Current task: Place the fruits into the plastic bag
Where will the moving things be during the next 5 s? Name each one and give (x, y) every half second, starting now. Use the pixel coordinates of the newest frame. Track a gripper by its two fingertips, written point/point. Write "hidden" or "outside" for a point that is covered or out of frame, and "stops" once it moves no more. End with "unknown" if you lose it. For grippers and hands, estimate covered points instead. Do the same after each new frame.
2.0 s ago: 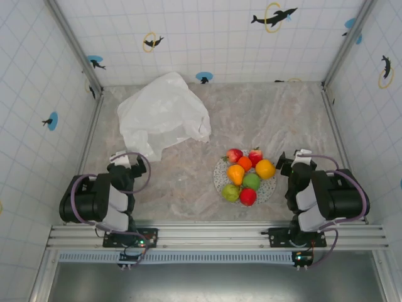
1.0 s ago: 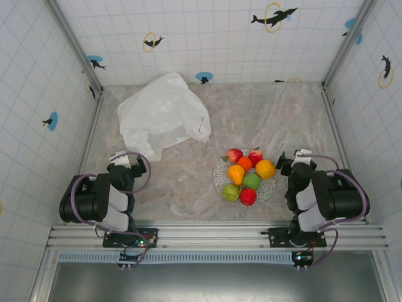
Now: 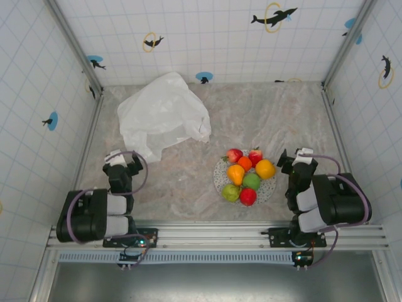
white plastic bag: (162, 116) (162, 116) (162, 116) (164, 118) (165, 121) (165, 125) (167, 128) (171, 132) (173, 133) stops
robot's left gripper: (113, 159)/(133, 152) (111, 151)/(125, 136) (131, 158)/(148, 146) (148, 157)/(150, 155) (154, 157)/(154, 157) (154, 163)/(154, 163) (147, 172)/(156, 167) (115, 148)/(135, 140) (145, 136)/(165, 140) (168, 134)/(182, 145) (178, 133)/(178, 133)
robot's right gripper: (286, 150)/(308, 155) (298, 134)/(320, 144) (256, 120)/(280, 117) (229, 141)/(248, 130) (209, 147)/(223, 131) (204, 141)/(210, 133) (204, 134)/(204, 134) (204, 129)/(204, 129) (209, 127)/(209, 127) (207, 122)/(207, 122) (206, 122)/(206, 122)

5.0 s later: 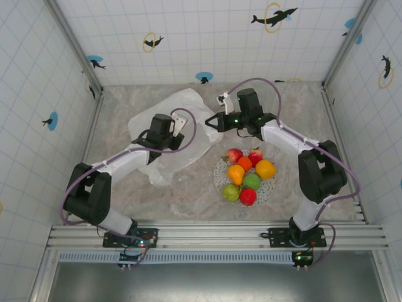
white plastic bag: (174, 133) (180, 137) (180, 138) (179, 139) (165, 143) (163, 145) (171, 144) (177, 143) stops
robot's left gripper: (178, 133)/(178, 133) (176, 125)/(176, 125) (178, 125)/(178, 125) (178, 128)/(178, 128) (172, 140)/(174, 140) (163, 140)/(177, 145) (170, 138)/(170, 138) (173, 128)/(173, 128) (174, 132)/(174, 132) (175, 134)/(175, 134) (175, 136)/(175, 136)
robot's right gripper: (206, 122)/(206, 122) (204, 113)/(209, 112) (221, 141)/(236, 134) (213, 138)/(230, 127) (211, 130)/(212, 129) (203, 125)/(203, 125) (207, 127)/(208, 127) (209, 124)/(216, 121) (211, 143)/(229, 134) (251, 146)/(274, 146) (259, 165)/(280, 172)

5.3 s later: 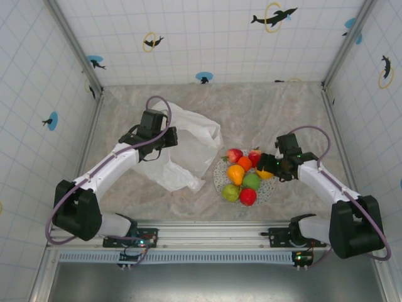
large yellow-orange citrus: (265, 169) (265, 169) (268, 153) (221, 158) (195, 159) (189, 155) (186, 150) (181, 145) (177, 144) stops
robot's left gripper: (176, 136)/(176, 136) (176, 136)/(176, 136) (177, 136)/(177, 136) (178, 139)/(178, 139) (183, 140)/(183, 140) (185, 139)/(185, 139) (186, 138)/(186, 138) (179, 134)/(179, 134) (177, 135)/(177, 135) (178, 138)/(178, 138) (179, 139)/(179, 139)
robot's right gripper: (257, 165)/(276, 172) (256, 166)/(272, 171) (262, 156)/(279, 160) (211, 161)/(225, 152) (188, 167)/(200, 155) (183, 153)/(198, 148) (172, 147)/(187, 147) (171, 150)/(188, 148) (185, 158)/(201, 151) (205, 162)/(222, 153) (243, 169)/(265, 169)

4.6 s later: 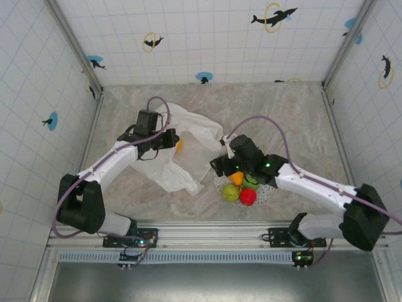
round green lime: (251, 182) (251, 182) (253, 182) (257, 182) (260, 178) (255, 174) (216, 165) (201, 159) (198, 153) (195, 146) (193, 139)
robot's left gripper: (178, 139)/(178, 139) (179, 140)/(179, 140) (179, 141)/(179, 141) (179, 141)/(179, 141) (180, 141)/(180, 141) (180, 141)/(180, 141) (182, 142)/(182, 142) (184, 137)/(184, 137) stops
robot's right gripper: (211, 163)/(229, 155) (244, 173)/(265, 173) (245, 181)/(264, 181) (250, 181)/(267, 182) (250, 182)/(265, 183) (254, 168)/(268, 169) (204, 166)/(216, 159) (193, 163)/(204, 156) (193, 154)/(205, 154) (185, 138)/(198, 143) (183, 138)/(197, 143)

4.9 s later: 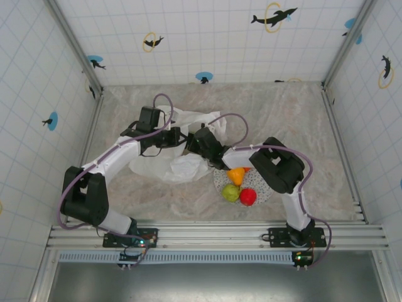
large yellow-orange citrus: (180, 147) (178, 146) (176, 144) (174, 143) (173, 143) (173, 143) (173, 143) (173, 141) stops
round green lime: (193, 139) (192, 137) (190, 135) (189, 137) (187, 138) (187, 138) (188, 140) (189, 139) (186, 133) (181, 128) (180, 127)
robot's left gripper: (187, 139)/(187, 139) (184, 137)/(184, 137) (181, 136)/(181, 136) (180, 134)/(180, 134) (180, 134)/(180, 134) (180, 135)/(180, 135) (177, 135)/(177, 135) (169, 129)/(169, 129) (163, 124)/(163, 124) (169, 131)/(169, 131) (172, 131)/(172, 131)
robot's right gripper: (183, 137)/(198, 143) (178, 142)/(190, 144) (180, 147)/(195, 144) (194, 153)/(208, 145) (219, 151)/(237, 142) (215, 143)/(227, 136) (211, 137)/(212, 137) (208, 129)/(208, 129) (200, 120)/(200, 120) (210, 122)/(210, 122) (214, 145)/(229, 139)

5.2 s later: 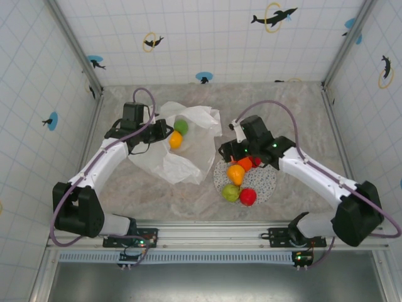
bright red round fruit: (247, 196) (247, 196) (247, 196) (251, 196) (246, 186) (235, 169) (212, 158) (192, 151) (182, 151) stops
robot's right gripper: (220, 151)/(238, 143) (234, 175)/(255, 170) (242, 197)/(263, 193) (242, 197)/(260, 194) (245, 197)/(261, 195) (246, 180)/(260, 177) (203, 163)/(214, 155) (186, 153)/(197, 147) (174, 150)/(185, 150) (171, 149)/(185, 151) (174, 154)/(186, 155)

